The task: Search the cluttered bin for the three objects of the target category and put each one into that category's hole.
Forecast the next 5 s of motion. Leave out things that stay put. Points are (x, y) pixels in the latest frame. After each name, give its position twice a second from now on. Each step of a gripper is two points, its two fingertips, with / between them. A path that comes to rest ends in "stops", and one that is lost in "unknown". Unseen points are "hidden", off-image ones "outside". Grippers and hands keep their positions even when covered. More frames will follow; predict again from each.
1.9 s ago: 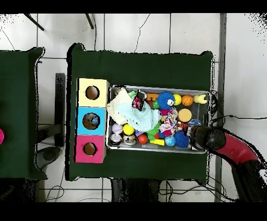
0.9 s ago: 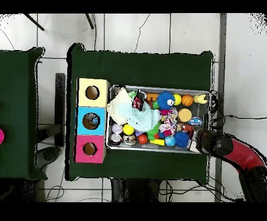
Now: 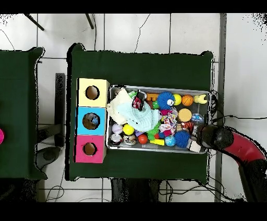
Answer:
small clear plastic bottle with blue label: (197, 118) (196, 110) (195, 108) (196, 106) (196, 105) (198, 104) stops
striped tiger plush keychain: (187, 126) (188, 119) (188, 116) (189, 115) (190, 112) (191, 109) (191, 107) stops
round wooden block: (185, 115) (183, 111) (181, 110) (180, 110) (180, 110) (180, 110) (180, 110) stops
gripper: (191, 128)/(198, 130) (192, 120)/(199, 121) (193, 116)/(199, 118) (193, 115)/(199, 117) (193, 113)/(200, 115) (194, 107)/(200, 109) (194, 105)/(200, 107) (194, 105)/(200, 107) (194, 105)/(200, 107) (197, 106)/(198, 106) (198, 106)/(198, 106)

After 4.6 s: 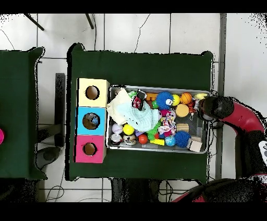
striped tiger plush keychain: (189, 106) (189, 106) (188, 106) (187, 106) (186, 107) (186, 108) (188, 109) (188, 110) (186, 111) (183, 112) (180, 113)
gripper: (197, 106)/(198, 106) (198, 106)/(198, 106) (195, 105)/(199, 106) (192, 105)/(199, 107) (192, 105)/(199, 107) (192, 107)/(199, 108) (194, 108)/(201, 109) (194, 109)/(201, 110) (192, 110)/(199, 111) (190, 108)/(197, 110) (182, 106)/(189, 108)

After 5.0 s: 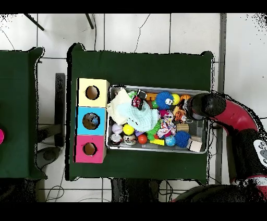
gripper: (182, 106)/(189, 107) (181, 104)/(188, 106) (182, 106)/(189, 108) (189, 102)/(196, 104) (194, 96)/(201, 98) (192, 95)/(199, 98) (190, 94)/(197, 96) (192, 95)/(195, 96) (194, 95)/(194, 95) stops

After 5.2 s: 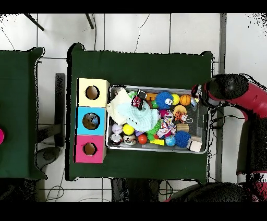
gripper: (198, 96)/(198, 96) (196, 97)/(197, 97) (189, 98)/(196, 101) (188, 99)/(196, 101) (191, 100)/(198, 102) (191, 103)/(198, 105) (191, 103)/(198, 105) (192, 103)/(199, 105) (193, 103)/(200, 105) (197, 101)/(204, 104) (199, 101)/(203, 103)

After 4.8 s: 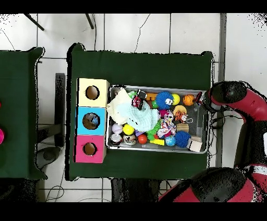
small clear plastic bottle with blue label: (197, 104) (198, 105) (198, 105) (195, 105) (193, 105) (191, 106) (192, 106) (191, 107) (183, 108) hidden hidden
gripper: (197, 101)/(204, 104) (199, 101)/(203, 102) (199, 101)/(203, 102) (198, 101)/(202, 102) (196, 101)/(200, 101) (195, 103)/(197, 103) (196, 104)/(199, 104) (196, 104)/(199, 105) (192, 105)/(195, 105) (173, 108)/(176, 109) (153, 106)/(156, 106)

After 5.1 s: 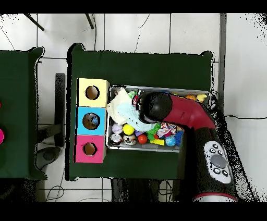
gripper: (148, 105)/(151, 106) (130, 107)/(133, 107) (122, 112)/(125, 113) (120, 112)/(123, 113) (112, 114)/(115, 115) (106, 115)/(109, 117) (102, 115)/(104, 116) (102, 115)/(104, 116) (96, 112)/(99, 113) (97, 110)/(100, 111) (102, 108)/(104, 109)

